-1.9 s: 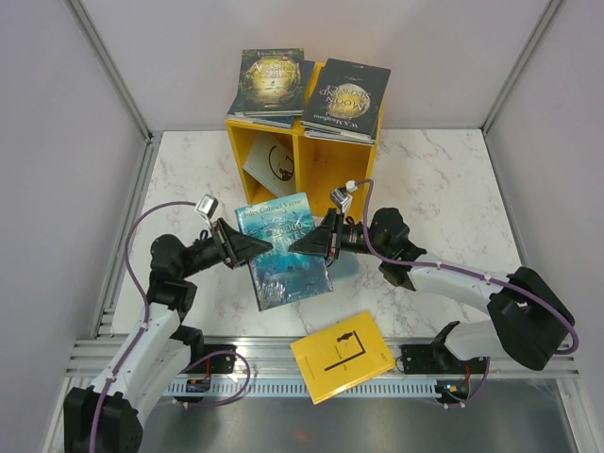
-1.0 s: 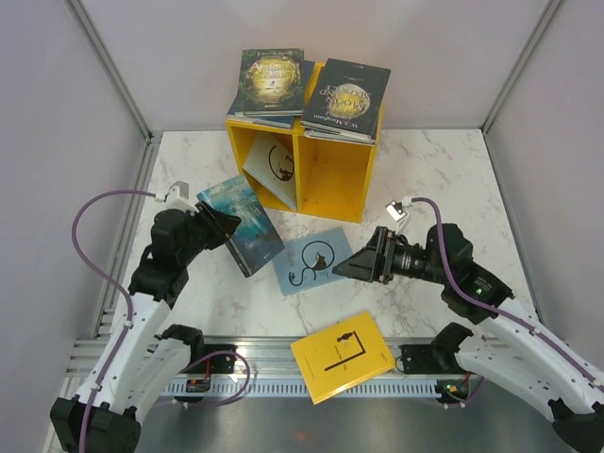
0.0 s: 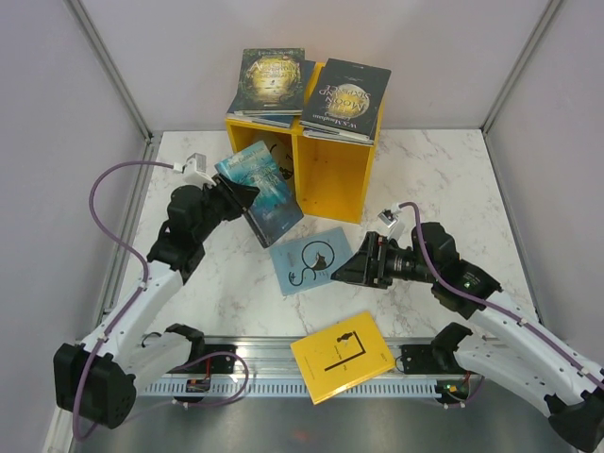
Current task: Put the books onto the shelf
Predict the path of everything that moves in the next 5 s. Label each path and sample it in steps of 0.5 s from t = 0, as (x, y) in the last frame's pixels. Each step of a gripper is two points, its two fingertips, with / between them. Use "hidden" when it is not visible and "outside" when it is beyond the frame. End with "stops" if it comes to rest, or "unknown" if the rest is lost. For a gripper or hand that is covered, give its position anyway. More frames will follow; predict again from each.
teal ocean-cover book: (260, 193) (260, 178) (259, 174) (268, 169) stops
light blue book with black swirl: (314, 260) (314, 260) (314, 260) (314, 260) (314, 260) (314, 260) (314, 260) (314, 260) (314, 260) (318, 273) (322, 283)
robot's left gripper: (251, 190)/(257, 187) (251, 171)/(259, 169) (250, 167)/(258, 164) (264, 161)/(270, 157) (269, 149)/(275, 145) (262, 158)/(283, 141) (244, 185)/(270, 169) (257, 235)/(280, 225) (272, 238)/(293, 230) (285, 256)/(304, 251) (274, 294)/(296, 288)
robot's right gripper: (332, 275)/(347, 279) (336, 280)/(351, 285) (336, 285)/(352, 291) (340, 287)/(359, 295) (342, 273)/(360, 283) (343, 255)/(359, 266) (336, 242)/(351, 253) (341, 244)/(358, 255) (355, 264)/(375, 274) (361, 270)/(382, 279) (349, 276)/(364, 289)

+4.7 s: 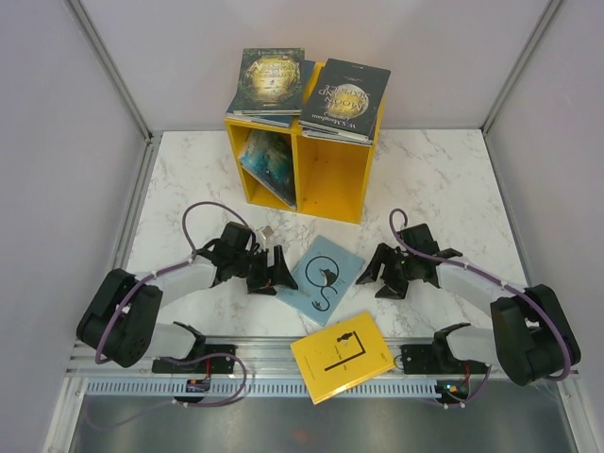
light blue book with black swirl: (320, 280) (325, 286) (329, 291) (330, 289) (326, 273) (310, 227) (315, 207) (320, 189) (331, 181) stops
yellow book: (343, 357) (348, 364) (353, 370) (357, 375) stops
robot's left gripper: (277, 292)/(297, 286) (273, 274)/(297, 268) (310, 280)/(323, 279) (326, 298)/(328, 298) (317, 281)/(319, 281) (305, 233)/(308, 233) (337, 200)/(340, 200) (330, 175)/(333, 174) (339, 190)/(341, 189) (340, 185)/(341, 184) (340, 189)/(348, 184)
robot's right gripper: (358, 283)/(376, 295) (349, 274)/(363, 287) (354, 277)/(367, 290) (354, 279)/(364, 290) (360, 259)/(371, 270) (366, 262)/(378, 273) (367, 269)/(379, 280) (366, 275)/(378, 284) (368, 287)/(381, 294) (369, 291)/(382, 297) (369, 292)/(382, 299)

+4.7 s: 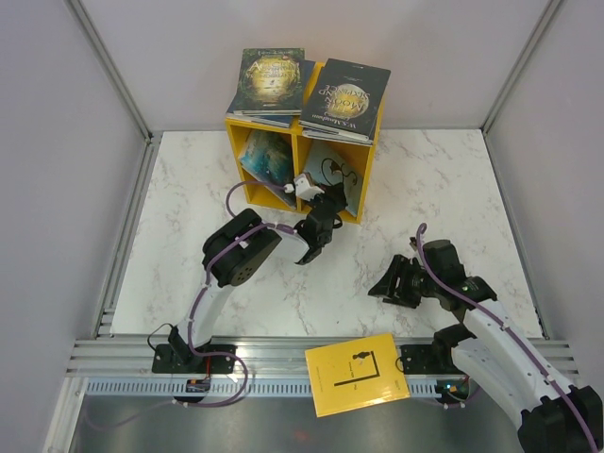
yellow book: (357, 375) (357, 375) (357, 375) (357, 375) (357, 375) (353, 370) (341, 351) (283, 255) stops
robot's left gripper: (340, 185)/(342, 184) (331, 198)/(354, 188) (318, 210)/(345, 205) (346, 320)/(364, 332) (394, 418)/(404, 435) (371, 415)/(377, 427) (354, 375)/(360, 383) (287, 324)/(296, 329) (256, 243)/(267, 241) (244, 225)/(252, 224) (238, 245)/(246, 243)
robot's right gripper: (369, 293)/(383, 299) (369, 292)/(382, 299) (370, 289)/(384, 296) (375, 259)/(394, 264) (391, 215)/(416, 223) (406, 231)/(432, 241) (411, 241)/(437, 250) (391, 240)/(414, 249) (372, 256)/(390, 266) (364, 244)/(383, 254) (363, 245)/(382, 254)

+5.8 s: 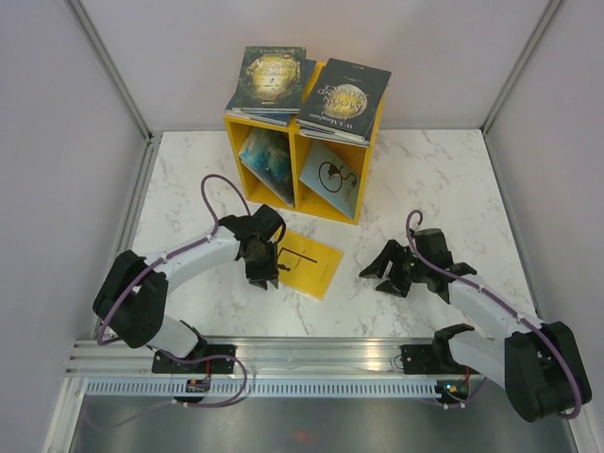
yellow book: (301, 263) (297, 262) (303, 261) (307, 260) (309, 260) (309, 260) (323, 268) (339, 278) (343, 279) (340, 272) (334, 255)
robot's left gripper: (268, 287)/(277, 285) (236, 249)/(245, 246) (240, 280)/(250, 278) (286, 300)/(296, 301) (243, 247)/(274, 241) (276, 238)/(300, 237) (300, 258)/(319, 259) (311, 278)/(326, 274) (307, 272)/(320, 270) (317, 267)/(325, 269) (333, 268)/(334, 268)
robot's right gripper: (361, 274)/(376, 287) (353, 260)/(366, 273) (354, 261)/(367, 273) (356, 268)/(369, 280) (357, 278)/(370, 290) (350, 270)/(363, 283) (337, 253)/(347, 266) (342, 270)/(345, 274) (350, 266)/(351, 268) (343, 254)/(343, 256) (339, 247)/(340, 252)

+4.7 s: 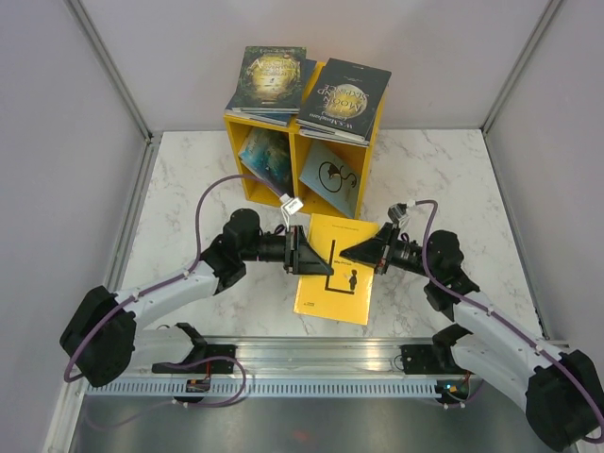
yellow book: (337, 269) (332, 243) (326, 217) (321, 190) (330, 179) stops
robot's left gripper: (331, 270)/(333, 271) (326, 256)/(328, 256) (304, 221)/(308, 221) (320, 195)/(323, 194) (334, 177)/(338, 176) (339, 170)/(343, 169) (328, 182)/(354, 173) (316, 200)/(344, 194) (253, 213)/(285, 211) (196, 242)/(228, 235) (190, 228)/(220, 223)
robot's right gripper: (340, 254)/(340, 255) (346, 248)/(357, 257) (369, 272)/(387, 283) (377, 282)/(398, 290) (380, 287)/(403, 294) (381, 294)/(406, 300) (379, 296)/(404, 301) (369, 284)/(394, 291) (347, 245)/(371, 252) (337, 206)/(361, 210) (329, 186)/(355, 188)

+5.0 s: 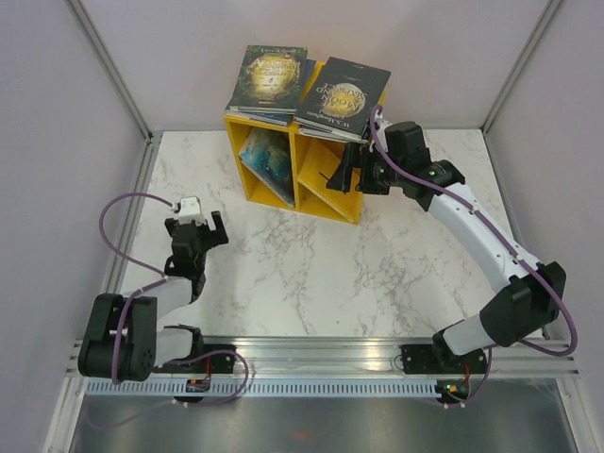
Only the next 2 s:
robot's left gripper: (189, 226)/(220, 221) (198, 217)/(228, 216) stops
robot's right gripper: (329, 185)/(355, 187) (330, 185)/(357, 187) (359, 193)/(390, 196) (413, 235)/(444, 244) (422, 240)/(454, 247)

